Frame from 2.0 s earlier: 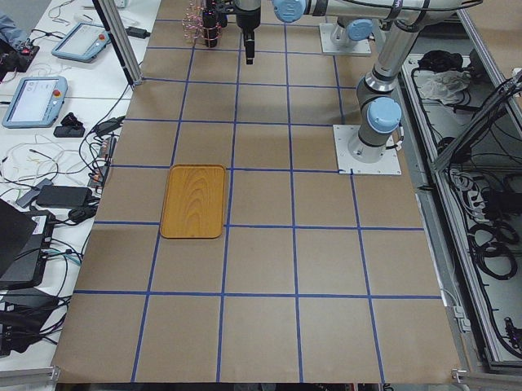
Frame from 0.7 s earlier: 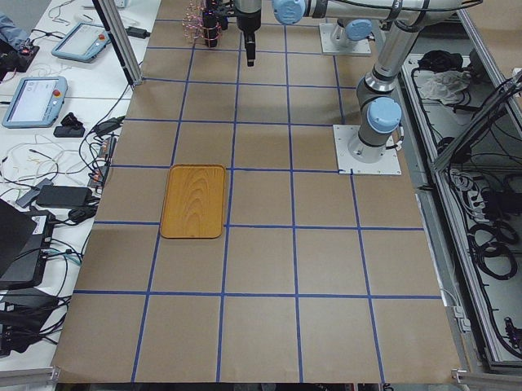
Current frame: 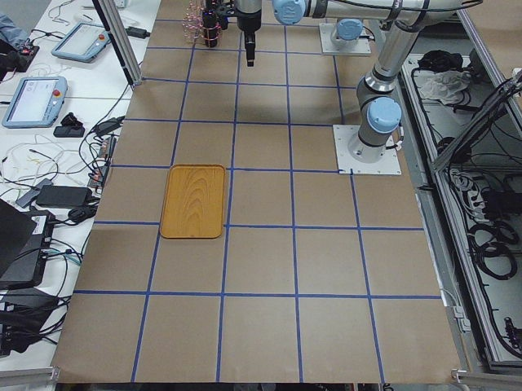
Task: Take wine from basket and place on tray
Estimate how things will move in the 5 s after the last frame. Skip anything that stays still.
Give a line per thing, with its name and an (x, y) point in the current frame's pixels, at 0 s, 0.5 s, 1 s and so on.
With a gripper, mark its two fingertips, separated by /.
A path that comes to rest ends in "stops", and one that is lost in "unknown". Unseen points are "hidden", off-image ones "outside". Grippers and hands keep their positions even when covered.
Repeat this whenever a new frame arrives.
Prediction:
dark wine bottle: (210, 21) (210, 21) (210, 21) (210, 21) (210, 20) (211, 17) (212, 14) (213, 12) (228, 22) (243, 33) (256, 51)
robot's right gripper: outside outside outside outside outside outside outside outside outside (245, 4)/(245, 0) (260, 36)/(261, 32)

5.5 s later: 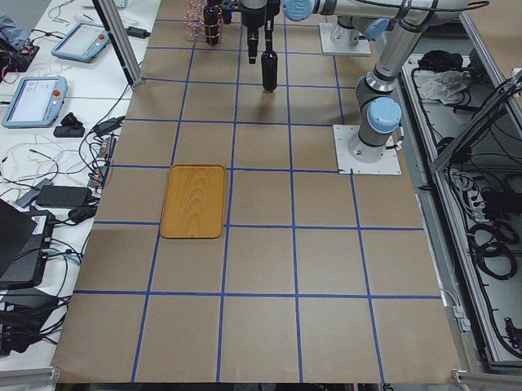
robot's left gripper: (253, 63)/(253, 46) (253, 64)/(253, 47) (254, 64)/(254, 47) (254, 64)/(254, 47) (254, 64)/(254, 47) (258, 61)/(256, 45) (274, 43)/(272, 29) (279, 47)/(277, 34) (280, 53)/(277, 40) stops
robot's right gripper: (269, 47)/(270, 42) (273, 50)/(273, 46) (274, 52)/(275, 48) (272, 51)/(274, 40) (259, 33)/(261, 21) outside outside outside outside stops

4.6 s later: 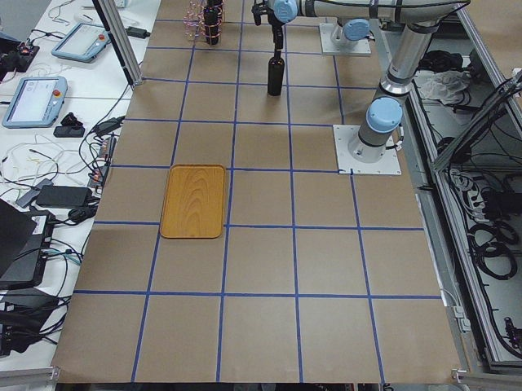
dark wine bottle: (276, 72) (276, 72) (274, 71) (268, 67) (261, 66) (241, 99) (220, 133) (205, 157) (198, 169) (198, 173) (198, 173)
robot's left gripper: (279, 55)/(277, 43) (278, 55)/(276, 44) (278, 54)/(277, 47) (276, 51)/(276, 46) (264, 47)/(264, 41) (243, 76)/(243, 69) (224, 118)/(224, 110) (199, 142)/(200, 135) (197, 156)/(197, 148) (196, 160)/(197, 151) (196, 157)/(197, 138)

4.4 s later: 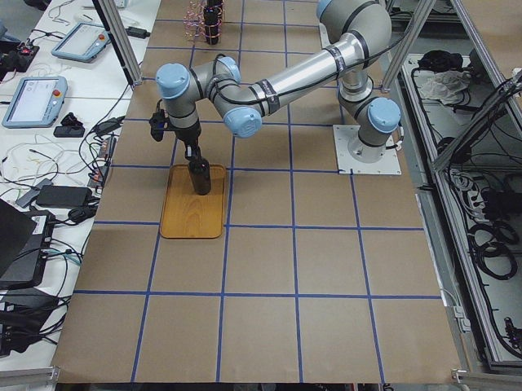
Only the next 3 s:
robot's left gripper: (197, 160)/(197, 152) (196, 160)/(196, 145) (204, 124)/(204, 104) (229, 66)/(227, 49) (249, 56)/(246, 39) stops

